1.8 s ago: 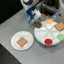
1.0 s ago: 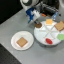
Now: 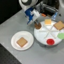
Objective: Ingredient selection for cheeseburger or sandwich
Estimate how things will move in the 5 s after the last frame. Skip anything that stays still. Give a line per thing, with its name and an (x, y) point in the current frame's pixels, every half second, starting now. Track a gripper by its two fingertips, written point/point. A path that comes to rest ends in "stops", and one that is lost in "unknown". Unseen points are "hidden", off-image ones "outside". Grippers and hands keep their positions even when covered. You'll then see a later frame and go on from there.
brown burger patty: (38, 26) (38, 26) (35, 25) (31, 24) (28, 27) (25, 30) (22, 32) (19, 35) (19, 37) (18, 39) (17, 39)
gripper: (38, 25)/(38, 25) (37, 25)/(38, 25) (35, 24)/(35, 24) (31, 23)/(31, 23) (28, 25)/(28, 25) (23, 30)/(23, 30) (19, 32)/(19, 32) (20, 34)/(20, 34) (20, 36)/(20, 36) (18, 38)/(18, 38) (17, 38)/(18, 38)

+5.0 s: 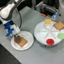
brown burger patty: (17, 39) (18, 40) (19, 40) (19, 40) (19, 40) (20, 40) (21, 42) (22, 42) stops
gripper: (17, 38)/(18, 38) (18, 39)/(18, 39) (18, 39)/(18, 39) (19, 39)/(19, 39) (19, 39)/(19, 39) (19, 39)/(20, 39) (19, 40)/(21, 39) (18, 40)/(22, 39) (17, 39)/(22, 38) (16, 33)/(22, 33) (22, 29)/(29, 32)

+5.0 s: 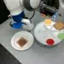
gripper: (22, 29)/(29, 32) (31, 27)/(39, 30) (37, 27)/(46, 30) (43, 29)/(51, 32) (47, 27)/(56, 31) (46, 26)/(54, 29) (45, 28)/(53, 31) (44, 29)/(52, 33) (44, 30)/(52, 33) (44, 30)/(52, 33) (43, 30)/(52, 33)

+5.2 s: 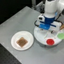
yellow cheese slice: hidden hidden hidden hidden hidden hidden (40, 24) (39, 25) (39, 25) (39, 26) (38, 26)
bread slice: (60, 25) (59, 25) (58, 24) (58, 24) (57, 23) (56, 23) hidden hidden hidden hidden hidden
green lettuce leaf: (61, 36) (62, 35) (62, 35) (62, 34) (62, 33) (62, 31) (61, 29) (61, 27) (60, 27) (60, 27) (60, 26)
red tomato slice: (50, 42) (51, 42) (52, 42) (53, 42) (54, 41) (56, 40) (59, 39) (60, 38) (61, 37) (61, 37) (61, 36)
gripper: (43, 30)/(52, 33) (43, 30)/(52, 33) (43, 31)/(52, 32) (43, 31)/(52, 31) (43, 31)/(52, 31) (44, 32)/(52, 31) (45, 33)/(52, 30) (46, 34)/(52, 30) (46, 34)/(52, 30) (46, 34)/(52, 30) (48, 33)/(54, 29)

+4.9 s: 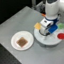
gripper: (47, 34)/(54, 29) (47, 32)/(54, 28) (44, 25)/(53, 23) (39, 20)/(49, 23) (32, 18)/(41, 21) (30, 15)/(37, 18) (30, 17)/(35, 19) (31, 21)/(36, 21) (32, 23)/(36, 22) (33, 24)/(37, 22) (33, 24)/(37, 23)

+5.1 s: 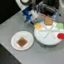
yellow cheese slice: (38, 26) (38, 26) (38, 26) (38, 26) (38, 26) (38, 26) (38, 26) (37, 26) (33, 26) (30, 28) (26, 30)
gripper: (34, 25)/(37, 23) (34, 25)/(38, 23) (35, 25)/(38, 24) (35, 26)/(39, 24) (35, 26)/(39, 24) (36, 26)/(38, 25) (37, 25)/(37, 25) (36, 25)/(36, 25) (32, 25)/(32, 25) (28, 27)/(29, 27) (25, 28)/(25, 28)

